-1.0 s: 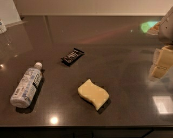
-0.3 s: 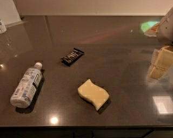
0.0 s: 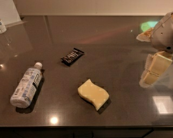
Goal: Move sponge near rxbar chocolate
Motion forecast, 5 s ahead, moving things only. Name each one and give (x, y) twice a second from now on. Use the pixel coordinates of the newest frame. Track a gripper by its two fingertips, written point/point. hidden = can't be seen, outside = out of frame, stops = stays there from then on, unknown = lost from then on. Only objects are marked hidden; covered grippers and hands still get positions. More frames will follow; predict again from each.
yellow sponge: (94, 94) (94, 94) (94, 94) (94, 94) (94, 94) (94, 94) (93, 91) (92, 83) (91, 69) (87, 58) (81, 52)
robot gripper: (137, 38)/(142, 85) (121, 48)/(127, 96) (111, 55)/(116, 103) (105, 62)/(108, 109) (98, 68)/(101, 115) (97, 72)/(99, 115) (95, 78)/(97, 107) (94, 77)/(95, 95) (94, 64)/(94, 78) (89, 54)/(89, 67) (84, 48)/(84, 60)

